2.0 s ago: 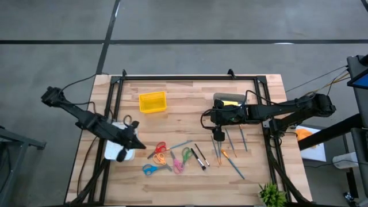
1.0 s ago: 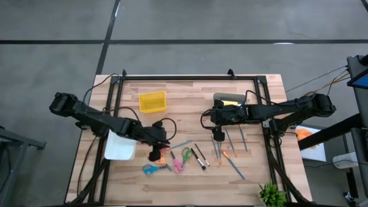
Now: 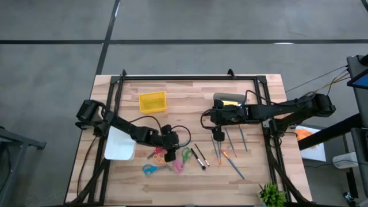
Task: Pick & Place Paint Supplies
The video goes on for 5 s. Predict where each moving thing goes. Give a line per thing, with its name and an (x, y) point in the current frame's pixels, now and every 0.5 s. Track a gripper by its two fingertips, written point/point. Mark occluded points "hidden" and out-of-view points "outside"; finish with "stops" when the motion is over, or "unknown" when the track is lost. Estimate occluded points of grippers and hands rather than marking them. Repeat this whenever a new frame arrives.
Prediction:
red scissors: (158, 149) (158, 149) (157, 149) (151, 147) stops
robot's left gripper: (178, 141)/(179, 148) (177, 141)/(178, 148) (177, 142)/(177, 145) (177, 144)/(177, 144) (177, 144)/(177, 144) (173, 139)/(173, 139) (154, 126)/(154, 126) (135, 124)/(135, 124) (127, 129)/(127, 129) (123, 136)/(123, 136) (125, 138)/(125, 138)

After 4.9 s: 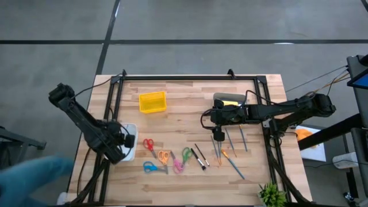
robot's left gripper: (124, 137)/(124, 137) (126, 139)/(127, 139) (126, 142)/(127, 142) (126, 142)/(126, 142) (125, 142)/(128, 143) (125, 142)/(128, 143) (132, 136)/(135, 137) (146, 132)/(149, 134) (163, 128)/(165, 132) (167, 131)/(167, 135) (167, 131)/(167, 135)

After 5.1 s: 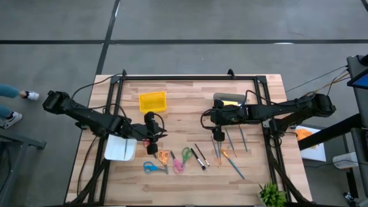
thin black paintbrush: (202, 155) (202, 155) (202, 155) (202, 155) (202, 155) (204, 155) (206, 154) (207, 154) (208, 153) (207, 152) (202, 148)
robot's right gripper: (203, 127)/(203, 116) (203, 127)/(203, 117) (201, 125)/(205, 118) (200, 135)/(204, 128) (199, 143)/(206, 137) (198, 148)/(205, 141) (199, 150)/(205, 143) (199, 149)/(205, 144) (201, 146)/(202, 146) (201, 146)/(201, 146) (195, 140)/(195, 139)

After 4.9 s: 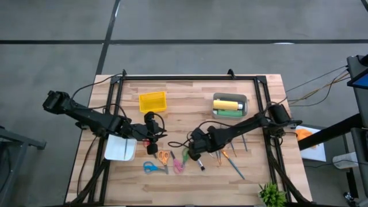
thin black paintbrush: (205, 148) (192, 148) hidden hidden (166, 144) (164, 144) (170, 145) stops
robot's right gripper: (197, 142)/(197, 141) (182, 137)/(182, 137) (170, 132)/(170, 132) (165, 131)/(165, 131) (161, 132)/(161, 132) (162, 133)/(162, 133) (165, 135)/(165, 135) stops

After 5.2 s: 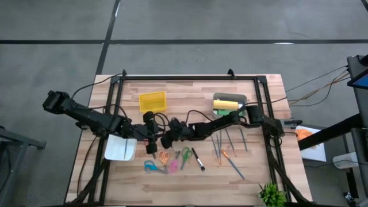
robot's right gripper: (163, 134)/(165, 132) (168, 136)/(170, 133) (184, 137)/(185, 133) (206, 134)/(207, 130) (214, 131)/(214, 127) stops

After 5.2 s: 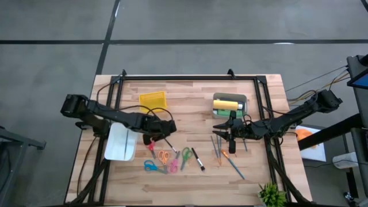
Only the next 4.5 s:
thin black paintbrush: (170, 145) (170, 145) (170, 145) (170, 145) (170, 145) (169, 145) (169, 144) (171, 141) (169, 135) (159, 132)
robot's left gripper: (166, 137)/(170, 135) (165, 144)/(169, 141) (166, 142)/(169, 140) (165, 142)/(168, 140) (166, 141)/(166, 141) (166, 141)/(166, 141) (166, 140)/(166, 140) (169, 137)/(170, 137) (170, 131)/(170, 131) (153, 130)/(153, 130)

